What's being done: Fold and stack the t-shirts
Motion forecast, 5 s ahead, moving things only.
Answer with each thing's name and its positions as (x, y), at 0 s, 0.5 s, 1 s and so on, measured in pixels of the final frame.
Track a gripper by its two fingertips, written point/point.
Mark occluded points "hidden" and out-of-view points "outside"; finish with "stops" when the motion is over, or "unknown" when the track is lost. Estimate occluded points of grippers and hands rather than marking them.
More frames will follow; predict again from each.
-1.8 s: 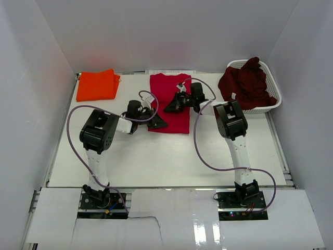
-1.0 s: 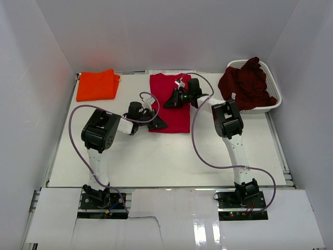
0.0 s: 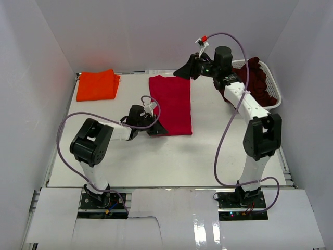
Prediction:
robot's left gripper: (168, 133)/(168, 133) (167, 135)/(167, 135) (149, 134)/(157, 131) (148, 136)/(155, 132) (149, 134)/(156, 130) (150, 132)/(157, 128) (150, 132)/(157, 129) (151, 133)/(158, 129) (152, 134)/(158, 130) (154, 135)/(156, 133) (156, 134)/(156, 134)
robot's right gripper: (174, 73)/(177, 72) (183, 126)/(191, 126) (185, 132)/(195, 134) (184, 132)/(192, 135) (185, 131)/(190, 133) (190, 131)/(191, 132) stops

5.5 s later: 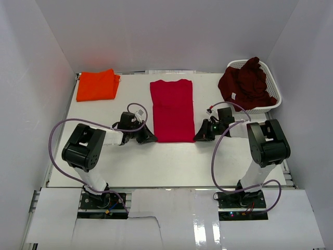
crimson t-shirt: (173, 111) (174, 128) (174, 142) (174, 140) (174, 138) (173, 133) (173, 128) (173, 126) (173, 124) (172, 122) (173, 120)
robot's left gripper: (157, 140)/(157, 140) (161, 169)/(161, 169) (156, 175)/(156, 175) (153, 169)/(153, 169) (151, 168)/(151, 168) (153, 156)/(153, 156) (151, 145)/(151, 145) (151, 130)/(151, 130) (154, 122)/(154, 122) (153, 115)/(153, 115) (154, 111)/(154, 111)
robot's right gripper: (194, 140)/(194, 140) (195, 163)/(195, 163) (200, 175)/(200, 175) (199, 174)/(199, 174) (197, 167)/(197, 167) (196, 157)/(196, 157) (196, 147)/(196, 147) (195, 135)/(195, 135) (195, 127)/(195, 127) (194, 121)/(194, 121) (194, 117)/(194, 117)

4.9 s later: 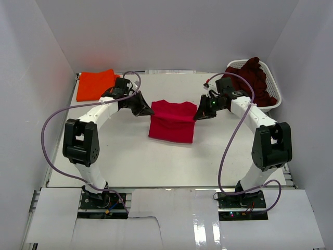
crimson t-shirt: (172, 121) (173, 118) (174, 118) (174, 116) (174, 116) (173, 113) stops
robot's left gripper: (154, 113)/(154, 113) (155, 107)/(155, 107) (156, 105)/(156, 105) (158, 99)/(158, 99) (158, 103)/(158, 103) (158, 99)/(158, 99) (155, 97)/(157, 96) (149, 102)/(153, 99) (155, 98)/(156, 97) (167, 109)/(167, 109) (172, 117)/(172, 117)
robot's right gripper: (194, 119)/(194, 119) (195, 113)/(195, 113) (195, 111)/(195, 111) (196, 106)/(196, 106) (195, 107)/(195, 107) (194, 103)/(195, 103) (193, 98)/(195, 99) (191, 103)/(193, 105) (183, 103)/(185, 105) (173, 107)/(173, 107) (166, 108)/(166, 108)

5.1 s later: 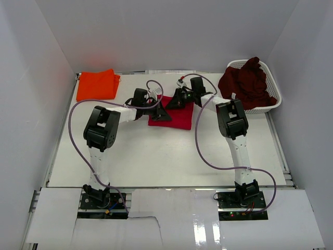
crimson t-shirt: (171, 112) (171, 112) (171, 111) (170, 110) (170, 115) (168, 123) stops
robot's left gripper: (171, 119)/(171, 119) (171, 123)/(171, 123) (172, 122)/(172, 122) (172, 122)/(172, 122) (169, 128)/(169, 128) (169, 137)/(169, 137) (169, 109)/(169, 109) (166, 112)/(167, 112) (163, 107)/(164, 107) (160, 108)/(160, 108) (157, 110)/(157, 110)
robot's right gripper: (165, 107)/(165, 107) (165, 110)/(165, 110) (163, 106)/(163, 106) (167, 95)/(167, 95) (174, 87)/(174, 87) (178, 92)/(178, 92) (179, 120)/(179, 120) (173, 126)/(173, 126) (172, 131)/(172, 131) stops

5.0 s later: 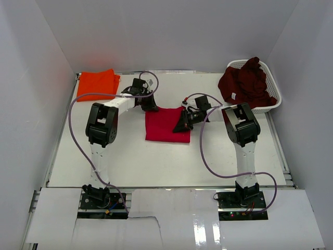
robot's left gripper: (157, 110)/(157, 110) (146, 108)/(146, 108) (136, 106)/(140, 105) (134, 122)/(142, 116) (138, 122)/(146, 117) (142, 120)/(150, 115) (147, 118)/(155, 114) (149, 118)/(155, 115) (154, 118)/(157, 117) stops
robot's right gripper: (173, 132)/(173, 132) (173, 132)/(173, 132) (173, 132)/(173, 132) (173, 133)/(173, 133) (173, 133)/(173, 133) (173, 133)/(173, 133) (173, 133)/(173, 133) (173, 133)/(173, 133) (173, 133)/(173, 133) (171, 130)/(175, 133) (180, 118)/(185, 120)

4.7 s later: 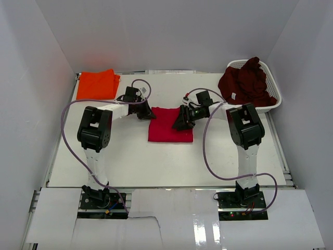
crimson t-shirt: (170, 125) (165, 121) (149, 104) (138, 92) (130, 85) (118, 79) (106, 74) (105, 77) (105, 79) (104, 81) (103, 81)
robot's left gripper: (155, 118)/(155, 118) (153, 112)/(153, 112) (135, 91)/(135, 91) (128, 78)/(128, 78) (120, 75)/(120, 75) (105, 64)/(105, 64) (98, 63)/(98, 63) (95, 67)/(95, 67) (91, 70)/(91, 70) (87, 73)/(87, 73) (84, 76)/(84, 76)
robot's right gripper: (172, 127)/(177, 129) (184, 114)/(189, 115) (188, 128)/(194, 130) (191, 137)/(197, 138) (192, 144)/(198, 146) (189, 148)/(195, 149) (185, 153)/(192, 154) (181, 155)/(188, 156) (179, 153)/(186, 154) (178, 155)/(185, 156) (177, 157)/(184, 158)

